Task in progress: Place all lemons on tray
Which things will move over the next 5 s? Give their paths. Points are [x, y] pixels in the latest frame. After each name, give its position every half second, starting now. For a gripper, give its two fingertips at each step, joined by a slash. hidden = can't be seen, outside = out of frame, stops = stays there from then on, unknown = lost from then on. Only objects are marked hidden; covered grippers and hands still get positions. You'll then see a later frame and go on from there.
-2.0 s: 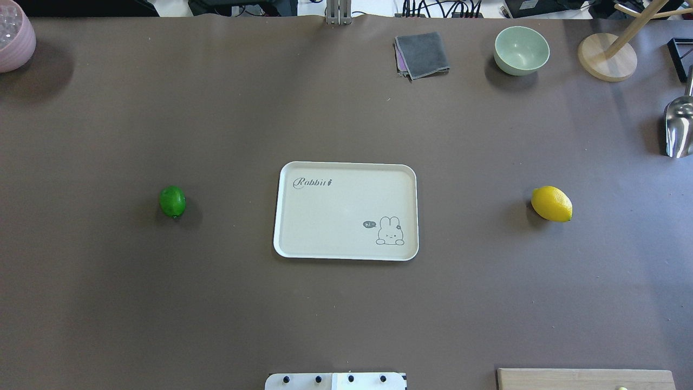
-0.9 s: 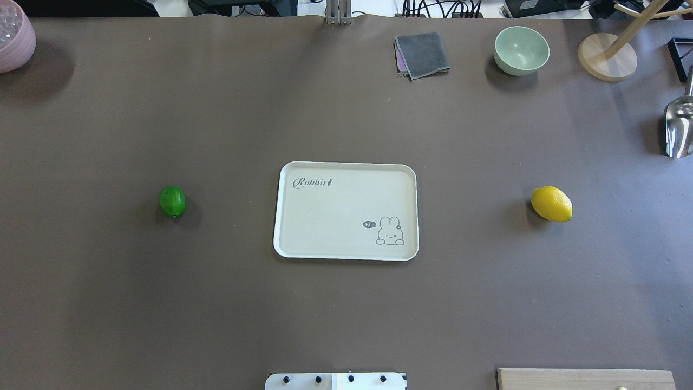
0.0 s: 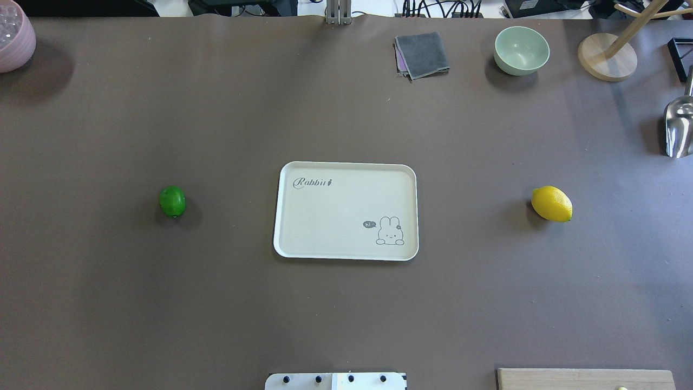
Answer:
green lime: [172, 202] [172, 202] [172, 202] [172, 202] [172, 202] [173, 201] [178, 200] [211, 188] [274, 185] [304, 194] [308, 198]
robot's left gripper: outside [5, 74]/[41, 93] [75, 145]/[110, 154] [129, 195]/[163, 197] [147, 209]/[182, 209] [155, 207]/[187, 207] [169, 204]/[190, 205] [204, 189]/[223, 190] [268, 189]/[288, 189] [290, 198]/[319, 198] [243, 170]/[279, 174]

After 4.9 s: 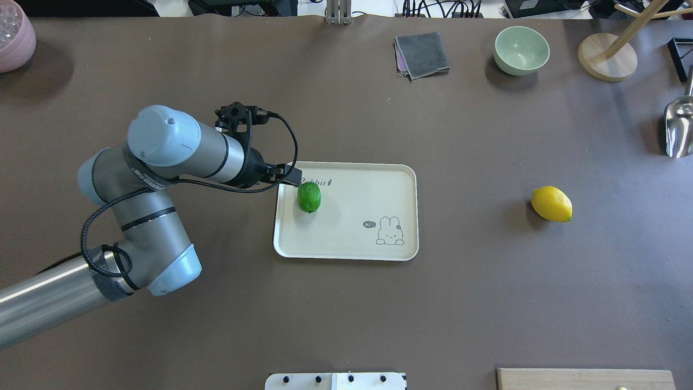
yellow lemon: [551, 204] [551, 204] [551, 204] [551, 204] [551, 204] [550, 203] [511, 199] [418, 192] [361, 188] [347, 186] [348, 186]
robot's left gripper: [259, 178]/[296, 181] [178, 142]/[211, 153] [161, 136]/[194, 149] [160, 135]/[194, 149] [161, 136]/[194, 149] [162, 136]/[195, 149] [162, 136]/[196, 149] [163, 137]/[196, 149] [163, 137]/[196, 150] [161, 137]/[194, 150] [132, 122]/[165, 137]
robot's right gripper: outside [645, 156]/[689, 149] [569, 178]/[607, 156] [547, 209]/[578, 184] [541, 217]/[568, 193] [539, 216]/[560, 198] [499, 207]/[522, 198] [396, 196]/[423, 198] [351, 176]/[389, 184] [409, 147]/[450, 151] [564, 128]/[603, 122]

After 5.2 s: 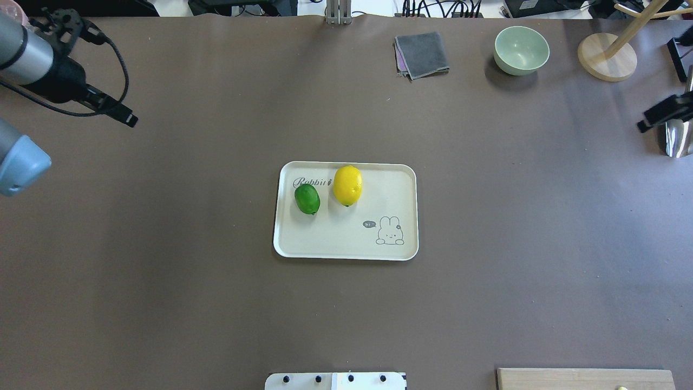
robot's left gripper: [102, 106]/[135, 123] outside/[2, 79] outside outside outside outside stops
robot's right gripper: [638, 129]/[676, 119] outside outside outside outside outside outside outside outside stops

